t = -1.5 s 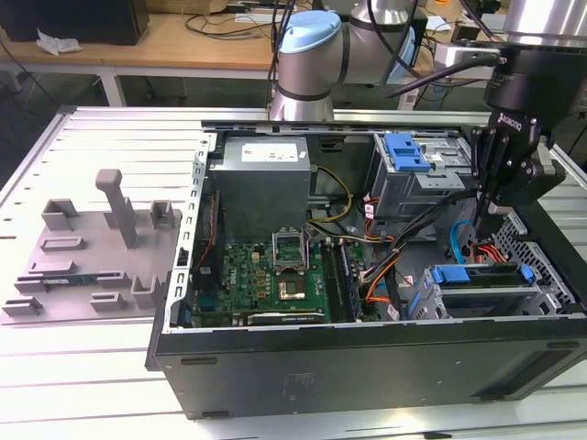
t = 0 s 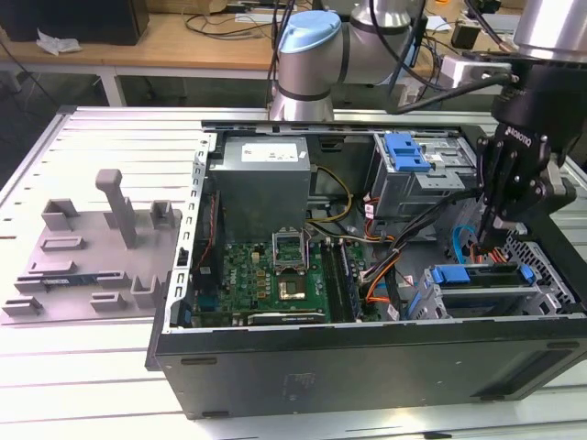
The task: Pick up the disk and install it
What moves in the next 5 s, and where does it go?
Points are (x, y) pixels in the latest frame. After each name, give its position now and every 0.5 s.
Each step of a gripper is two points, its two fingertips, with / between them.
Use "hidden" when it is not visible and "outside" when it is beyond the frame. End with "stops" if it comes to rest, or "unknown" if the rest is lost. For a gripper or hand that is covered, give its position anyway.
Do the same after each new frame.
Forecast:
gripper: (488, 238)/(490, 242) (488, 239)/(491, 243) (487, 241)/(490, 245) (486, 246)/(489, 250) (487, 248)/(490, 252) (489, 253)/(492, 257) (487, 252)/(490, 256) (489, 254)/(491, 259) stops

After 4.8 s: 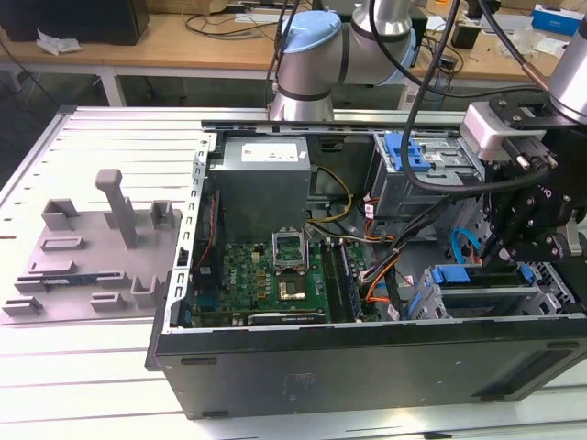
gripper: (490, 258)/(493, 263) (490, 258)/(493, 262) (490, 258)/(493, 262) (490, 258)/(493, 263) (490, 259)/(492, 263) (489, 260)/(492, 264) (488, 261)/(490, 266) (485, 261)/(490, 270) (487, 252)/(496, 267) (499, 240)/(505, 250) (505, 240)/(506, 240)

